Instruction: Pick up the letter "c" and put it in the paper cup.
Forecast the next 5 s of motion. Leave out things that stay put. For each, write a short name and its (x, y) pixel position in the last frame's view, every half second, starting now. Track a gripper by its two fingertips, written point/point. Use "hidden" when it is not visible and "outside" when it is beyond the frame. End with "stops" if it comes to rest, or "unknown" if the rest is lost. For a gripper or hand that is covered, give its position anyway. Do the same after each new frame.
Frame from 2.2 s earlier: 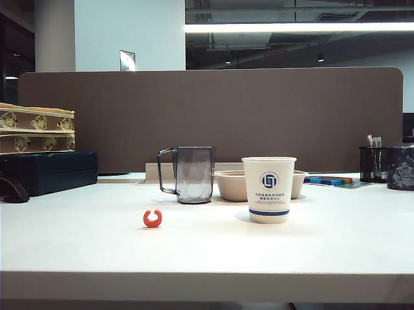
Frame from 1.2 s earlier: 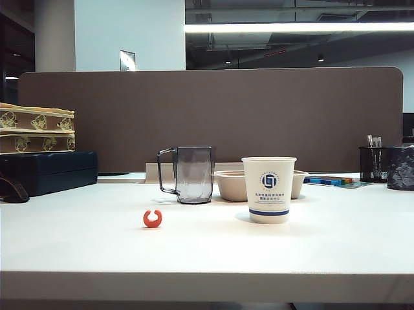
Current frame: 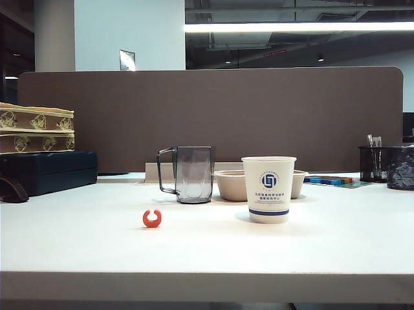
robot's left gripper: outside (22, 83)/(27, 81) (67, 117)/(70, 118) (117, 160)/(120, 161) (124, 183)/(129, 186) (143, 199)/(148, 203) (148, 211)/(152, 217) (149, 213)/(154, 219) (149, 217)/(153, 224) (151, 218)/(155, 225) (151, 220)/(154, 223)
robot's right gripper: outside outside outside (383, 60)/(394, 66) (367, 79)/(381, 88) (362, 82)/(375, 90) (360, 77)/(374, 86) (358, 81)/(372, 89) (359, 82)/(372, 90) (360, 87)/(373, 95) (360, 87)/(373, 96)

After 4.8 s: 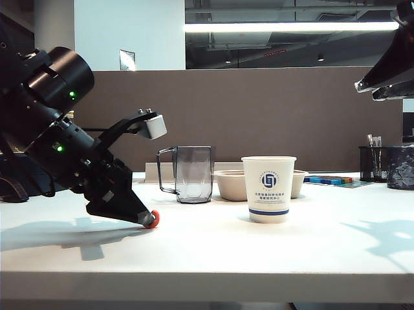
red letter c: (151, 219) (151, 219) (152, 219) (162, 212) (180, 179) (216, 131) (251, 116) (256, 140) hidden hidden hidden
robot's left gripper: (151, 219)/(154, 225) (151, 220)/(154, 224) (152, 220)/(154, 223) (158, 220)/(159, 221) (178, 192)/(179, 193) (219, 130)/(221, 131) (254, 110)/(256, 111) (261, 143)/(263, 144) (265, 137)/(273, 140) (264, 140)/(272, 143) (218, 116)/(223, 118)
robot's right gripper: (360, 87)/(373, 96) (360, 88)/(374, 96) (361, 88)/(374, 97) (361, 88)/(374, 97) (361, 89)/(374, 97) (360, 89)/(374, 97) (361, 89)/(374, 97) (356, 89)/(369, 98) (356, 91)/(369, 99) (356, 93)/(370, 102) (356, 73)/(369, 81)

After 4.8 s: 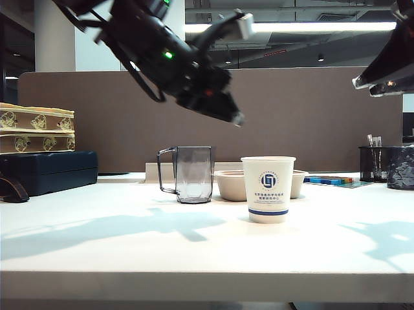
robot's left gripper: (237, 119)/(244, 122) (179, 105)/(182, 106) (151, 70)/(152, 70) (91, 63)/(91, 64) (7, 43)/(8, 43) (1, 83)/(1, 84) outside (13, 107)/(14, 108) outside outside outside
robot's right gripper: (357, 83)/(370, 90) (357, 42)/(370, 50) (395, 15)/(403, 19) outside outside outside outside outside outside outside outside

